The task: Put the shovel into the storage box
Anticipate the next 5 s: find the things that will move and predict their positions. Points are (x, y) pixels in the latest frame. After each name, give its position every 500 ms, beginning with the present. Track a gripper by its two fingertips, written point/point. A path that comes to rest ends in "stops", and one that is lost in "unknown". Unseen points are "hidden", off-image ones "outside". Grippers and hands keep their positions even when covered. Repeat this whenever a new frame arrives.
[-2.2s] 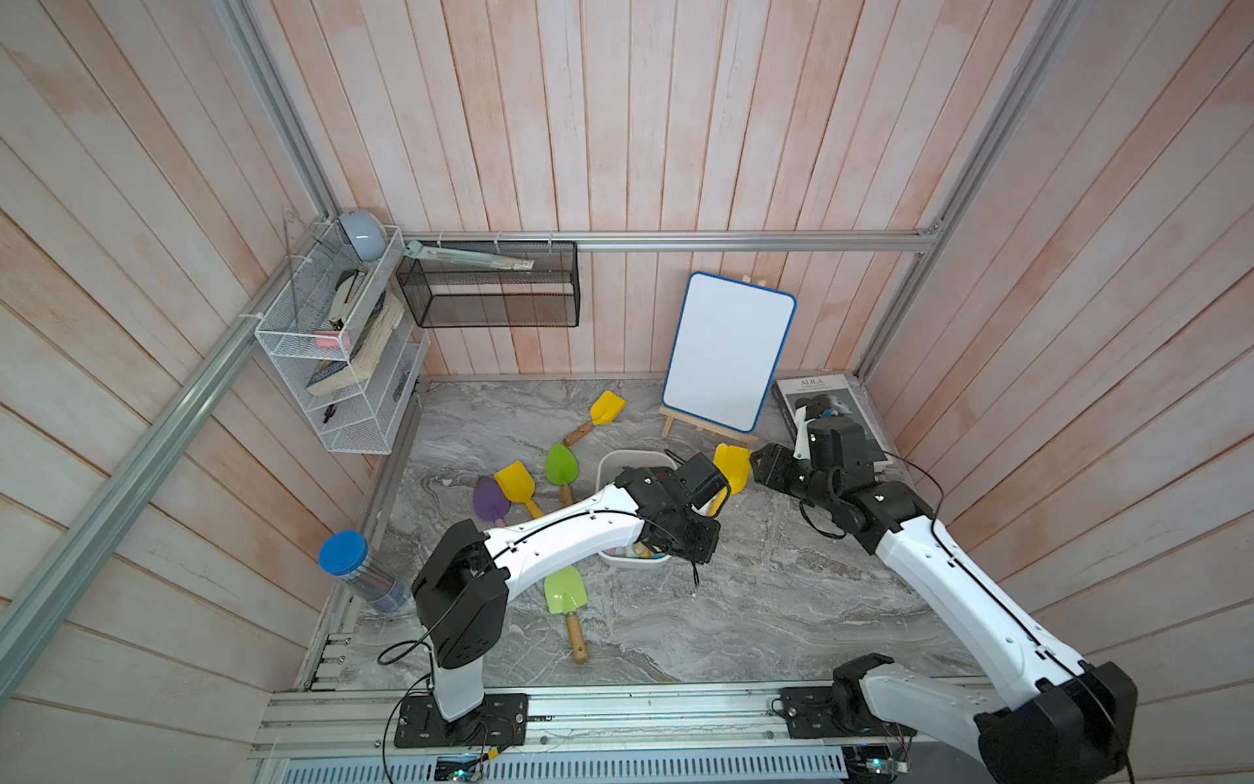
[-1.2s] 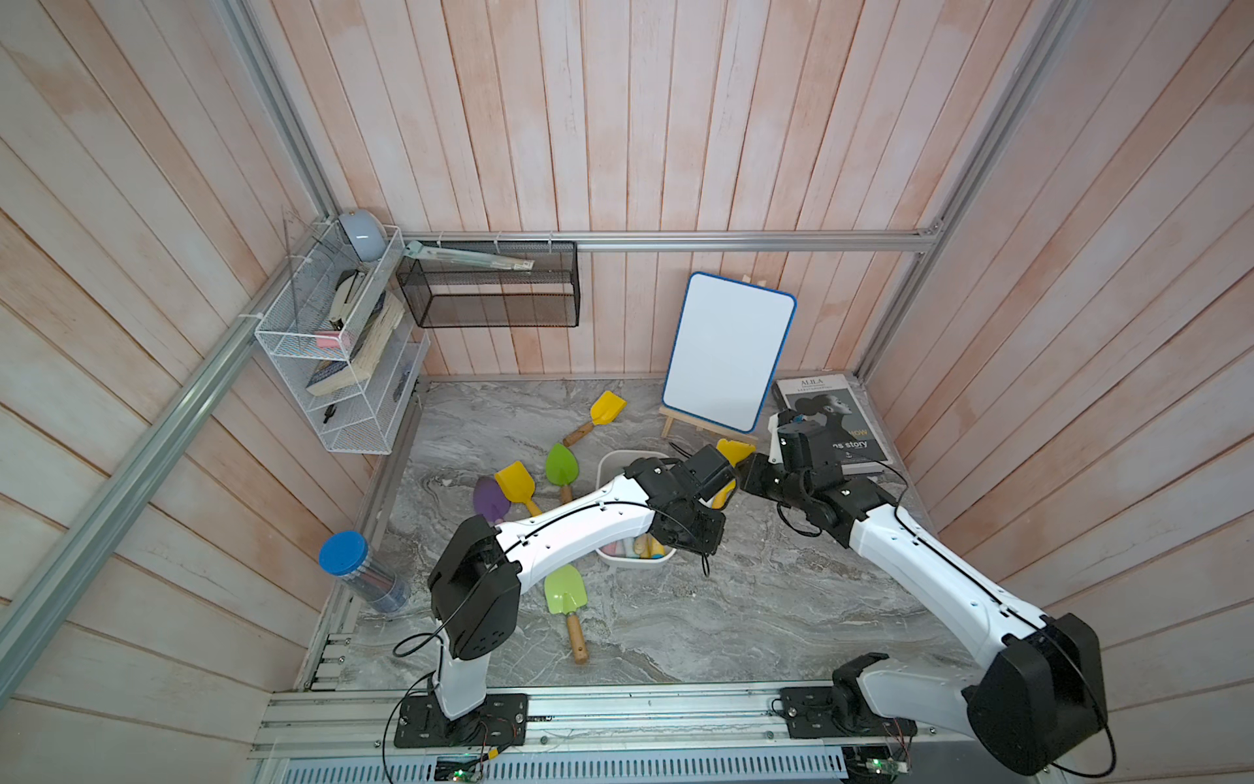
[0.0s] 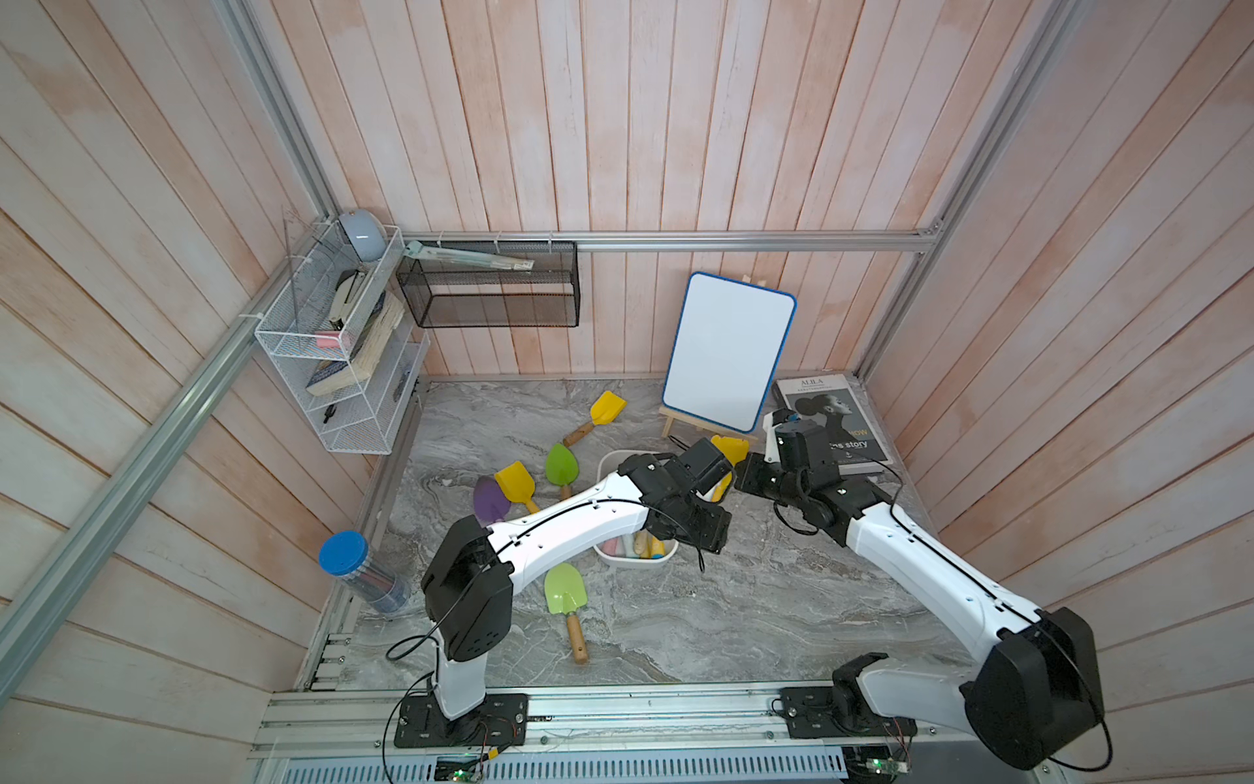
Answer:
yellow shovel with yellow handle: (723, 472) (687, 472) (652, 472) (638, 484) (637, 492) (639, 496) (641, 502) stops
robot's left gripper: (690, 532)/(724, 542) (653, 515)/(694, 527) (613, 505)/(654, 508) (609, 504)/(649, 505) (609, 507)/(649, 509) (612, 509)/(651, 511) (608, 515)/(648, 515) (601, 515)/(642, 514) (580, 556)/(623, 546) (561, 639)/(603, 623) (566, 647)/(603, 631)
robot's right gripper: (736, 467)/(738, 467) (702, 466)/(704, 466) (657, 457)/(659, 457) (645, 473)/(647, 473) (645, 483)/(647, 483) (646, 489)/(648, 489) (641, 495)/(655, 495) (644, 488)/(661, 487) (659, 463)/(678, 462) (683, 493)/(701, 492) (691, 499)/(703, 498)

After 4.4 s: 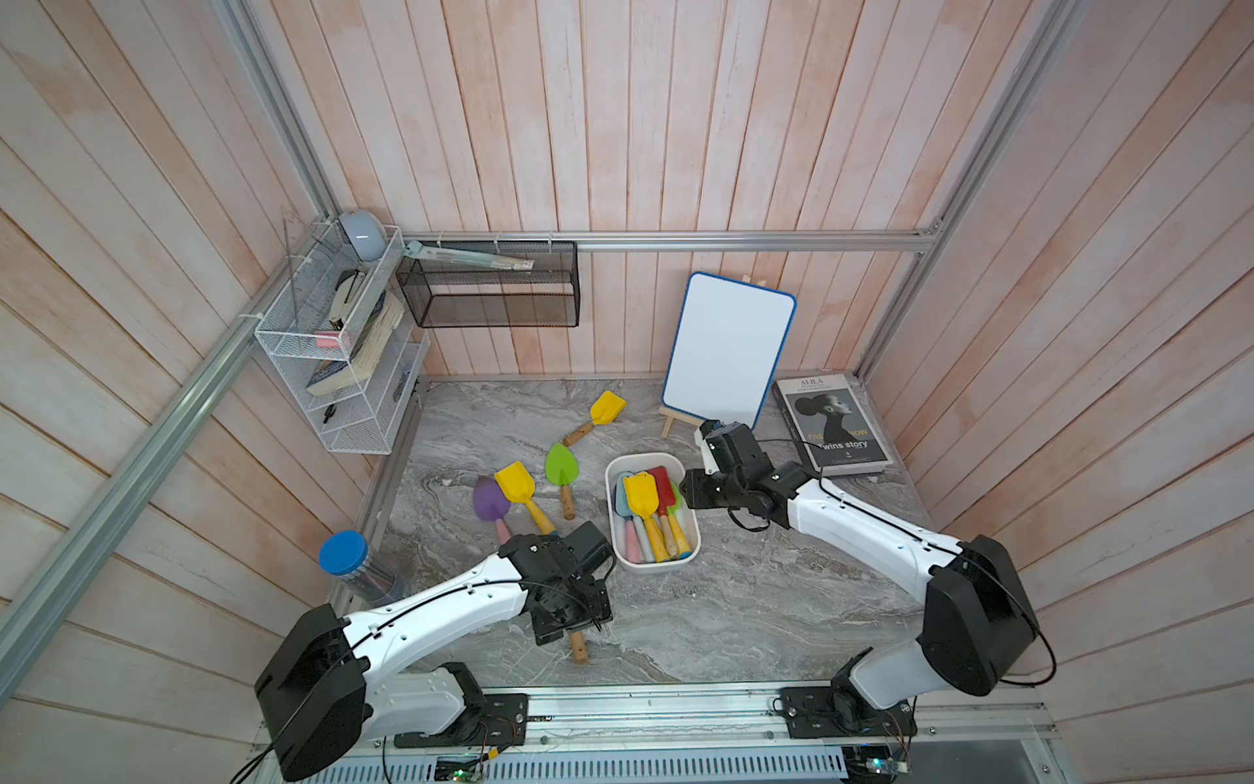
light green shovel with wooden handle: (568, 604) (568, 604) (569, 604) (570, 604) (589, 577) (617, 543) (658, 517) (666, 510) (669, 505) (672, 500) (670, 493)
robot's left gripper: (562, 633)/(605, 618) (566, 645)/(604, 628) (573, 645)/(592, 637) (574, 645)/(587, 639) (590, 607)/(603, 602) (606, 579)/(619, 574) (650, 554)/(664, 552) (659, 542)/(673, 540) (661, 540)/(675, 538) (667, 537)/(681, 535) (660, 528)/(700, 522)
robot's right gripper: (680, 488)/(699, 487) (690, 498)/(703, 498) (694, 503)/(705, 503) (696, 502)/(706, 502) (709, 500)/(719, 501) (692, 480)/(700, 481) (674, 479)/(682, 479) stops

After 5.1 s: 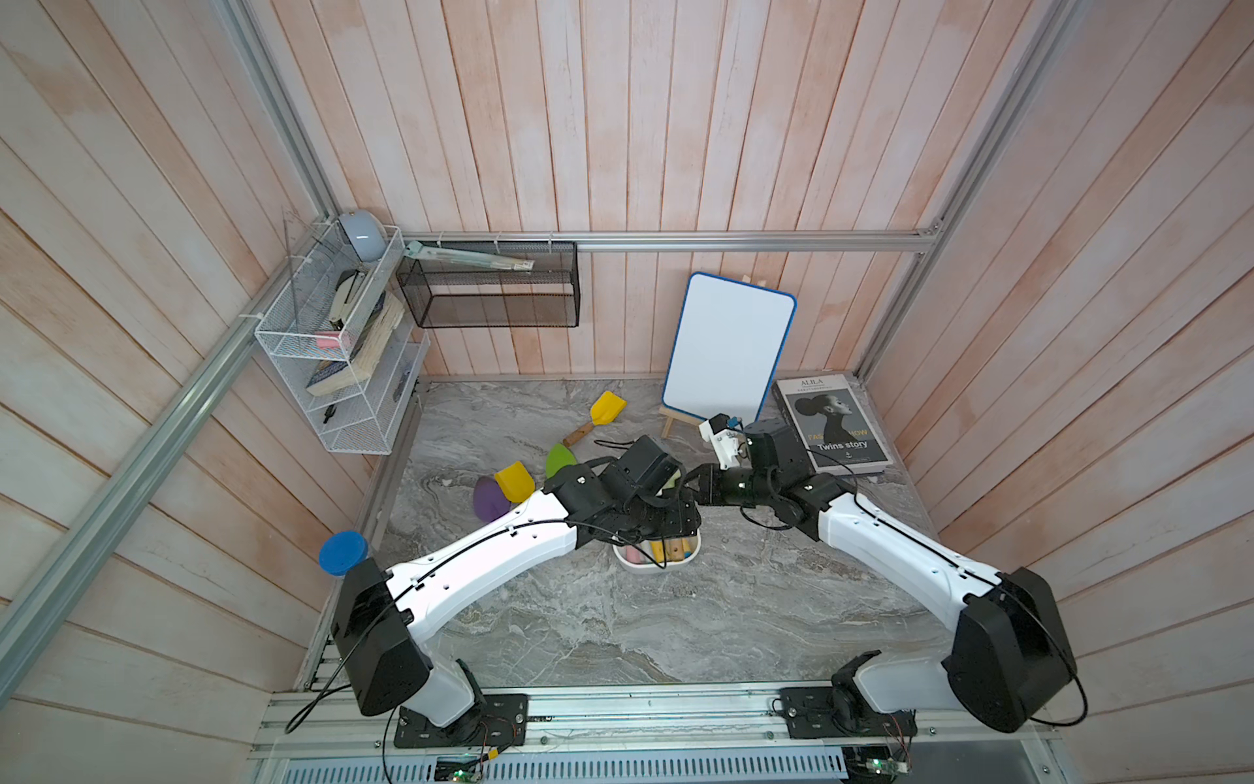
yellow shovel with blue-tipped handle: (521, 492) (521, 492) (521, 492) (521, 492) (521, 492) (521, 492) (521, 492) (521, 492) (522, 492) (533, 489) (561, 478)
robot's left gripper: (659, 527)/(700, 521) (647, 519)/(687, 515) (630, 509)/(669, 504) (628, 507)/(667, 502) (627, 511)/(666, 505) (626, 516)/(666, 510) (582, 516)/(620, 503) (527, 531)/(561, 513) (534, 532)/(561, 517) (545, 527)/(555, 521) (562, 510)/(573, 504)

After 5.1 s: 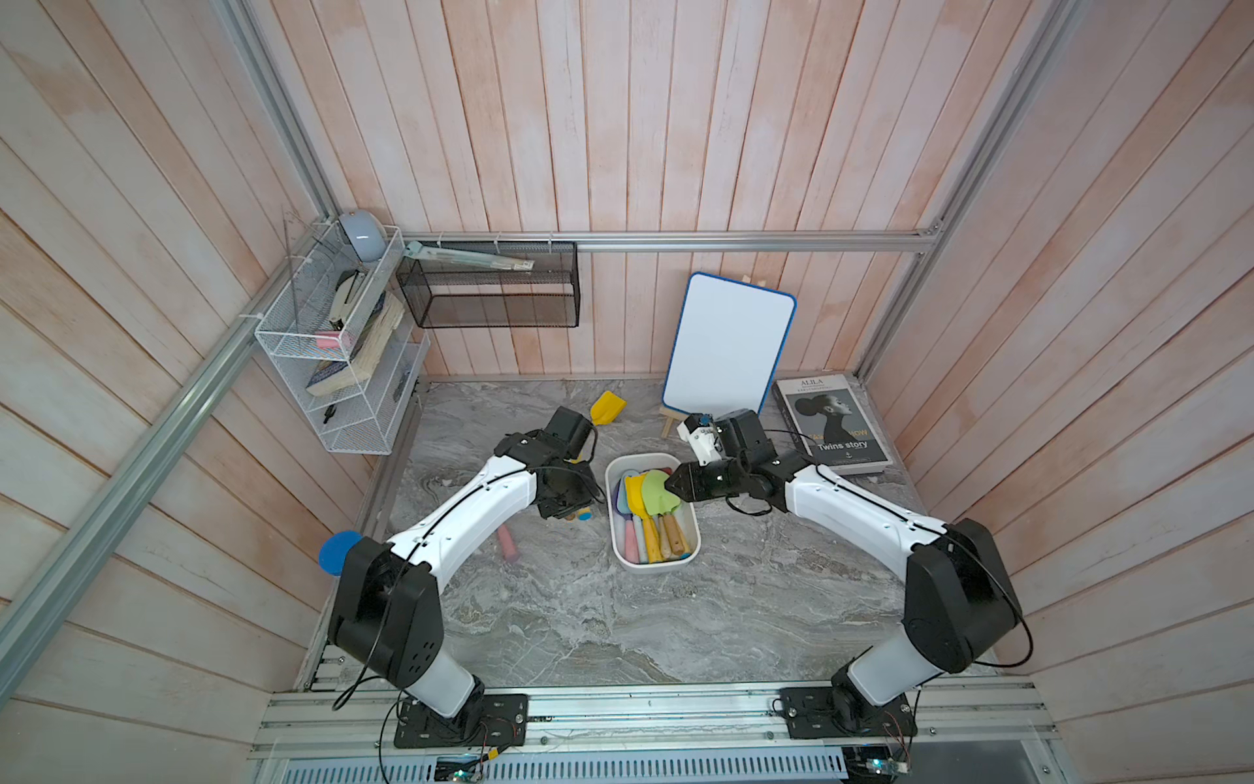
yellow shovel with blue-tipped handle: (566, 476) (617, 486) (641, 490) (642, 490) (644, 490) (644, 490) (640, 487) (635, 488) (633, 494) stops
robot's left gripper: (576, 505)/(588, 500) (620, 531)/(632, 528) (638, 534)/(651, 531) (638, 532)/(651, 530) (638, 533)/(651, 530) (637, 533)/(658, 529) (630, 519)/(663, 514) (622, 506)/(656, 501) stops
robot's right gripper: (664, 485)/(674, 484) (649, 468)/(660, 467) (652, 459)/(664, 458) (653, 467)/(663, 466) (649, 468)/(657, 467) (649, 467)/(651, 467) (649, 469)/(651, 469) (642, 474)/(644, 474) (638, 481)/(640, 481) stops

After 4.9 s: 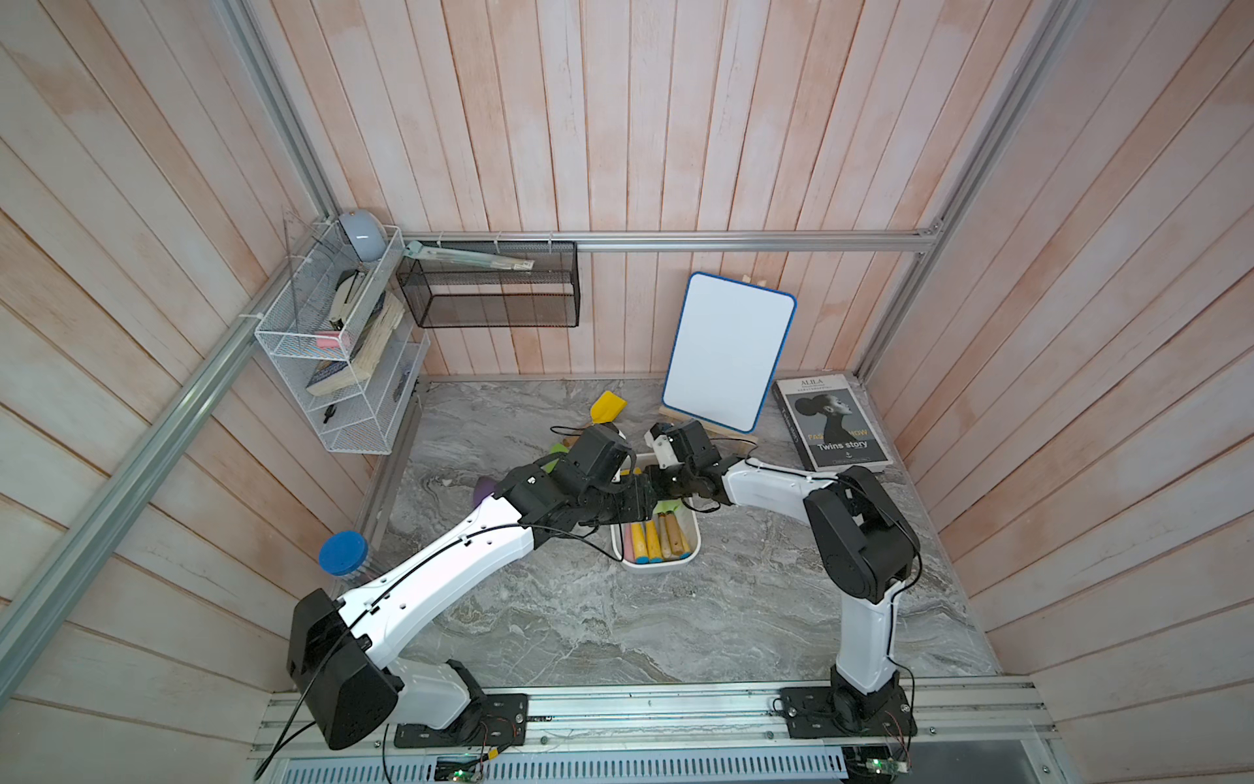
purple shovel with pink handle: (494, 510) (494, 510) (494, 510) hidden (494, 510) hidden hidden hidden (615, 480) (628, 482) (630, 482)
robot's left gripper: (623, 504)/(656, 500) (619, 507)/(653, 503) (589, 518)/(623, 509) (519, 543)/(549, 526) (493, 552)/(521, 534) (501, 558)/(521, 545) (509, 552)/(520, 545) (545, 526)/(557, 520) (599, 527)/(611, 523) (627, 525)/(640, 523) (628, 526)/(641, 524)
robot's right gripper: (633, 488)/(640, 487) (633, 490)/(644, 489) (641, 480)/(653, 479) (656, 470)/(669, 468) (663, 492)/(677, 489) (664, 494)/(678, 492) (665, 492)/(678, 490) (658, 485)/(671, 484) (640, 460)/(653, 460) stops

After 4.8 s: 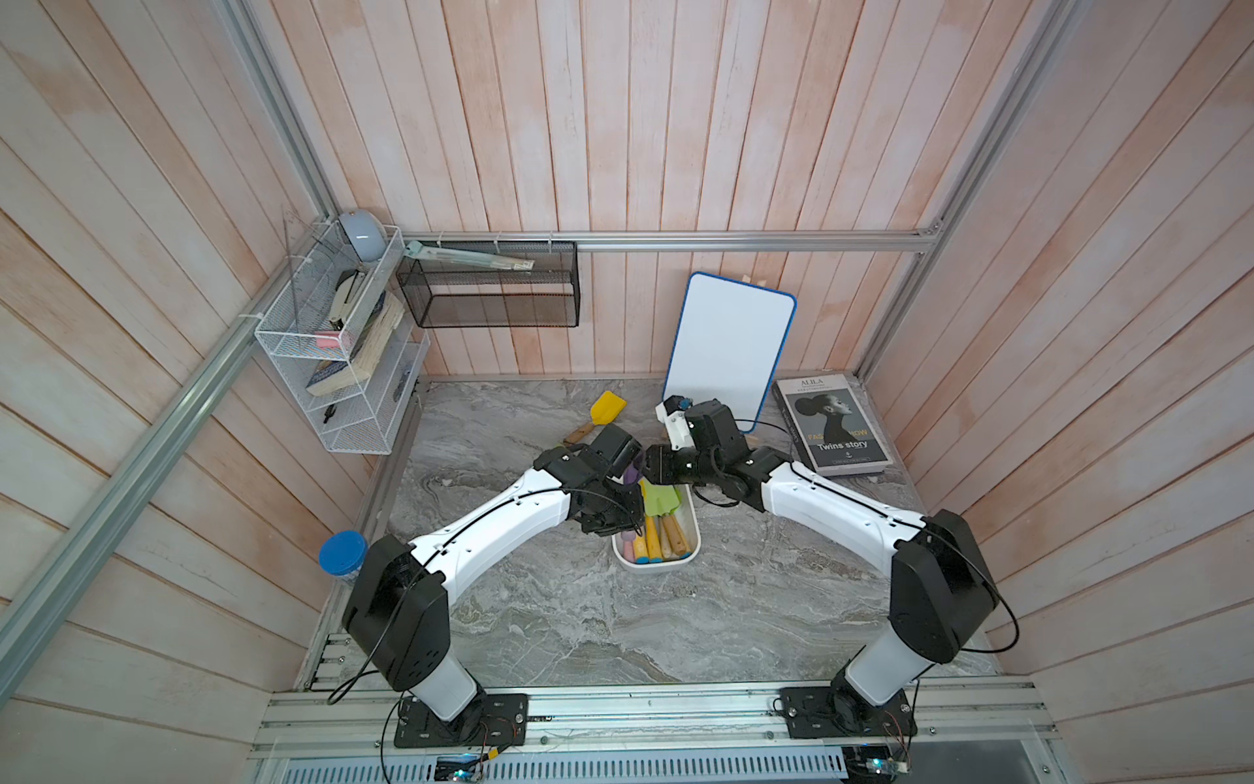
purple shovel with pink handle: (629, 482) (632, 481) (635, 477) (636, 473) (641, 476) (645, 483) (649, 493) (651, 498) stops
robot's left gripper: (627, 526)/(641, 523) (630, 524)/(643, 521) (636, 527)/(649, 524) (631, 526)/(659, 518) (627, 525)/(656, 518) (622, 511)/(651, 505) (620, 509)/(649, 504) (620, 509)/(649, 503) (619, 510)/(648, 504) (612, 513)/(642, 507) (558, 481)/(589, 470)
robot's right gripper: (633, 464)/(645, 463) (637, 465)/(649, 465) (641, 464)/(644, 464) (644, 463)/(646, 463) (647, 466)/(648, 466) (647, 476)/(649, 476) (655, 483)/(657, 483) (653, 488)/(655, 488) (652, 488)/(657, 488) (652, 486)/(663, 486) (661, 465)/(674, 464)

